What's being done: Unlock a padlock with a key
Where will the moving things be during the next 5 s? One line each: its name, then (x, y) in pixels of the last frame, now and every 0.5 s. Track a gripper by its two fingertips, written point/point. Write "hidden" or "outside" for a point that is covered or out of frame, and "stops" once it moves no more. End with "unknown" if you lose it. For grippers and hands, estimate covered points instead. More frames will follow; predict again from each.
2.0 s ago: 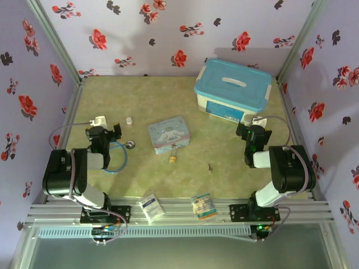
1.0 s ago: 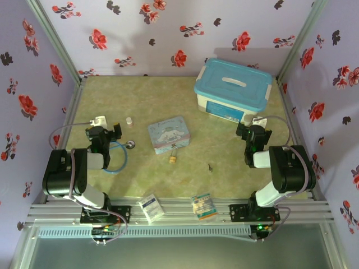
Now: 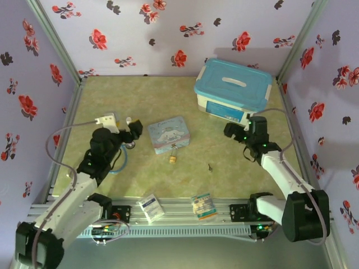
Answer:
small metal key: (210, 167) (210, 167) hidden hidden (204, 165) (200, 162) (196, 160) (194, 160) (194, 153) (194, 149) (194, 150)
robot's left gripper: (118, 125)/(134, 120) (149, 147)/(166, 143) (162, 154)/(179, 150) (166, 154)/(182, 149) (165, 155)/(181, 149) (176, 158)/(187, 153) (184, 154)/(190, 151) (189, 154)/(190, 153) (190, 150)/(190, 150) (192, 147)/(192, 147) (192, 145)/(192, 145)
robot's right gripper: (229, 126)/(246, 132) (206, 157)/(218, 156) (208, 166)/(215, 165) (209, 168)/(214, 167) (209, 168)/(210, 168) (202, 162)/(202, 162) (196, 160)/(196, 160) (195, 159)/(195, 159) (198, 151)/(209, 152) (196, 149)/(199, 147) (197, 150)/(198, 148)

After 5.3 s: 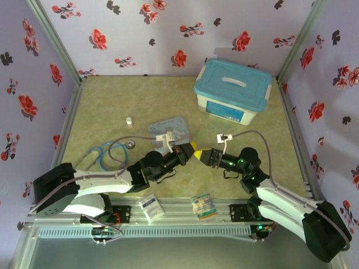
small metal key: (194, 151) (194, 150) (194, 150) (194, 150) (194, 148) (193, 147) (193, 148) (195, 149) (196, 152) (198, 157) (199, 159)
robot's left gripper: (193, 143)/(193, 143) (191, 142)/(191, 142) (191, 142)/(191, 142) (190, 144)/(190, 144) (190, 143)/(190, 143) (190, 143)/(190, 143) (190, 142)/(190, 142) (187, 144)/(191, 140) (169, 149)/(183, 142) (163, 155)/(177, 149) (165, 154)/(175, 150)
robot's right gripper: (195, 151)/(196, 149) (195, 150)/(195, 150) (197, 150)/(197, 149) (198, 148)/(200, 146) (197, 146)/(199, 144) (194, 145)/(195, 144) (194, 146)/(194, 146) (196, 147)/(197, 147) (201, 156)/(201, 156) (201, 159)/(201, 159) (201, 159)/(201, 159)

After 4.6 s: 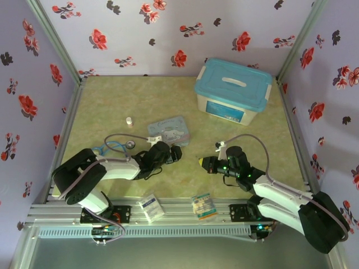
small metal key: (199, 159) (199, 159) (197, 161) (191, 161) (188, 161) (184, 161) (181, 161) stops
robot's left gripper: (162, 156)/(176, 149) (166, 154)/(174, 151) (170, 158)/(175, 156) (172, 158)/(175, 157) (173, 158)/(175, 157) (173, 157)/(174, 156) stops
robot's right gripper: (201, 159)/(201, 159) (201, 159)/(201, 159) (199, 162)/(199, 162) (193, 163)/(193, 163) (190, 162)/(190, 162) (185, 161)/(185, 162) (181, 162)/(182, 163) (181, 163)/(181, 163) (179, 161)/(180, 162) stops

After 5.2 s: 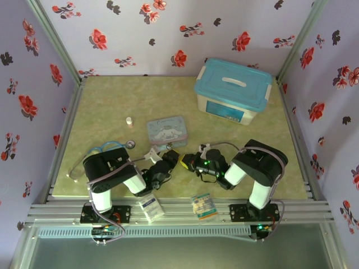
light blue cartoon tin box: (167, 133) (168, 132) (168, 132) (168, 132) (169, 133) (170, 134) (172, 135) (174, 136) (175, 137) stops
small brass padlock: (173, 150) (174, 148) (174, 148) (174, 148) (176, 150) (179, 151) (180, 153) (181, 154) (182, 155) stops
small metal key: (180, 159) (181, 156) (181, 155) (181, 155) (183, 157) (185, 159) (186, 160) (187, 162) (188, 164) hidden (190, 163)
robot's left gripper: (175, 154)/(176, 152) (176, 151)/(177, 149) (178, 150)/(178, 149) (177, 151)/(178, 150) (178, 152)/(178, 150) (181, 155)/(181, 153) (185, 158)/(185, 157) stops
robot's right gripper: (179, 158)/(179, 158) (181, 154)/(181, 154) (181, 153)/(181, 153) (181, 153)/(181, 154) (181, 153)/(183, 156) (185, 156)/(187, 159) (190, 151)/(198, 149) (190, 163)/(196, 159) (188, 166)/(194, 161) (189, 166)/(192, 163) (192, 164)/(192, 164)

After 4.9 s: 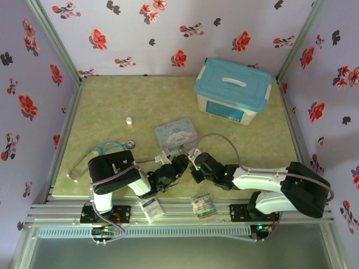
light blue cartoon tin box: (177, 137) (176, 137) (176, 137) (176, 136) (175, 136) (172, 136) (169, 137) stops
small brass padlock: (184, 155) (184, 156) (183, 156) (182, 156) (181, 155) (176, 156) (171, 157) (167, 157) hidden hidden hidden
robot's left gripper: (187, 158)/(187, 157) (185, 161)/(187, 157) (179, 163)/(181, 159) (175, 159)/(177, 157) (181, 159)/(184, 155) (183, 162)/(184, 161) (173, 163)/(174, 162) (165, 163)/(167, 162) (163, 164)/(166, 164) (161, 166)/(168, 166) (169, 163)/(174, 163)
robot's right gripper: (192, 164)/(192, 164) (191, 164)/(191, 164) (188, 167)/(189, 167) (186, 167)/(187, 167) (187, 167)/(187, 167) (184, 167)/(186, 167) (188, 153)/(197, 152) (190, 149)/(200, 149) stops

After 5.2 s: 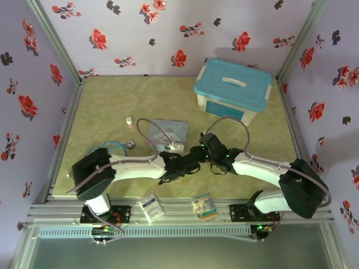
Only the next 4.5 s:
light blue cartoon tin box: (168, 136) (168, 136) (168, 136) (168, 136) (170, 135) (177, 135) (177, 133) (178, 131) stops
small brass padlock: hidden hidden hidden hidden hidden hidden hidden (183, 147) (186, 143) (189, 140)
robot's left gripper: (166, 163)/(176, 163) (139, 159)/(156, 153) (134, 162)/(150, 154) (134, 162)/(150, 155) (133, 153)/(151, 146) (147, 140)/(163, 136) (154, 140)/(163, 138) stops
robot's right gripper: (193, 150)/(203, 150) (171, 159)/(190, 156) (165, 161)/(178, 159) (166, 161)/(175, 159) (171, 160)/(177, 159) (186, 158)/(191, 158) (184, 156)/(189, 157) (181, 150)/(186, 152) (185, 143)/(189, 145) (189, 139)/(193, 141)

